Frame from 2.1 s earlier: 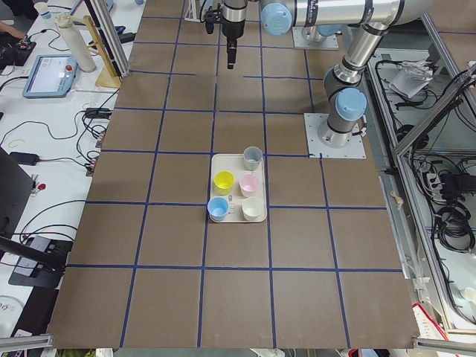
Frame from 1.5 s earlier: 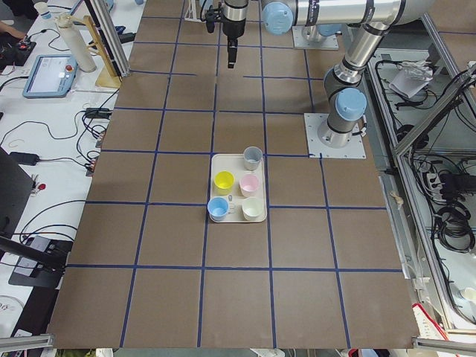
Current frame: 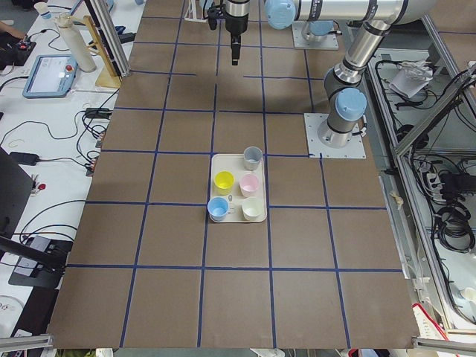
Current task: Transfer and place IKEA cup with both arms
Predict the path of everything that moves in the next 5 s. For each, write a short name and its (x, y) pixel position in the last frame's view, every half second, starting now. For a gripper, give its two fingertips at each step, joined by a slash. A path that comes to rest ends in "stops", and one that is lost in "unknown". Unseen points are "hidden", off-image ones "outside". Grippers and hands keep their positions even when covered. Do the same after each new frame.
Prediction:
black two-finger gripper: (235, 65)/(236, 60) (235, 66)/(236, 61) (235, 66)/(236, 61) (235, 66)/(236, 61) (235, 66)/(236, 61) (235, 66)/(236, 61) (235, 66)/(236, 60) (236, 66)/(237, 61) (237, 61)/(237, 56) (235, 50)/(236, 45) (234, 39)/(235, 35)

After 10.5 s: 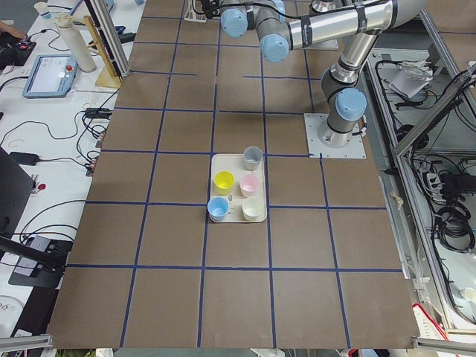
light blue cup: hidden hidden (218, 75) (217, 106) (216, 136) (216, 152) (217, 156) (218, 160) stops
black two-finger gripper: outside outside (221, 72)/(219, 69) (219, 102)/(216, 99) (216, 131)/(213, 129) (215, 147)/(212, 145) (216, 151)/(213, 149) (217, 156)/(213, 154) (213, 145)/(209, 142) (208, 130)/(203, 127) (203, 115)/(197, 111)

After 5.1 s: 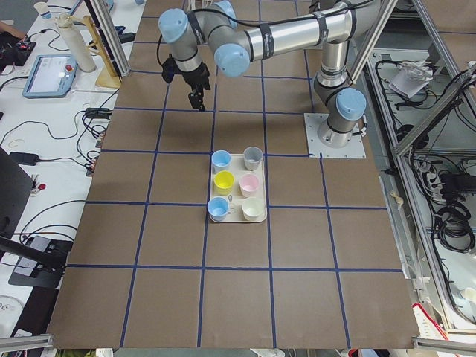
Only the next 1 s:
black two-finger gripper: (202, 111)/(196, 107) (213, 80)/(208, 75) (226, 66)/(223, 60)

